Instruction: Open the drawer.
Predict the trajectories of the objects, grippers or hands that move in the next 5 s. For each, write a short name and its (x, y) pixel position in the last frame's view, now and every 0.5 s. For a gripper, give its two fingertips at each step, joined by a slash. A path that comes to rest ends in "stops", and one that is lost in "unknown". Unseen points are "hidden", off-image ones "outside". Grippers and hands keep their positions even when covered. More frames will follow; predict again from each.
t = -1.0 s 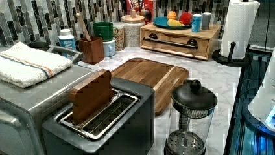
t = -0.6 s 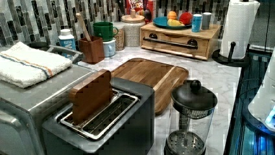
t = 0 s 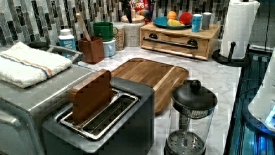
wooden drawer with black handle: (180, 38) (180, 38) (180, 38) (180, 38) (180, 38) (180, 38) (180, 38) (180, 38) (180, 38) (179, 39) (174, 43)
black robot gripper: (130, 23)/(151, 18) (146, 32)/(159, 25) (152, 34)/(162, 25) (155, 33)/(164, 25) (158, 32)/(166, 25) (159, 37)/(167, 29) (162, 47)/(169, 40) (160, 54)/(168, 46) (161, 53)/(169, 46) (158, 53)/(168, 47) (149, 59)/(160, 53)

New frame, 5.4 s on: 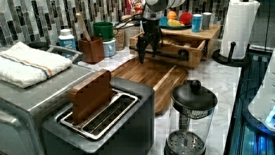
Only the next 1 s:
wooden drawer with black handle: (170, 46) (166, 50) (165, 51)
black robot gripper: (142, 64)/(153, 57) (137, 69)/(147, 61) (135, 71)/(146, 63)

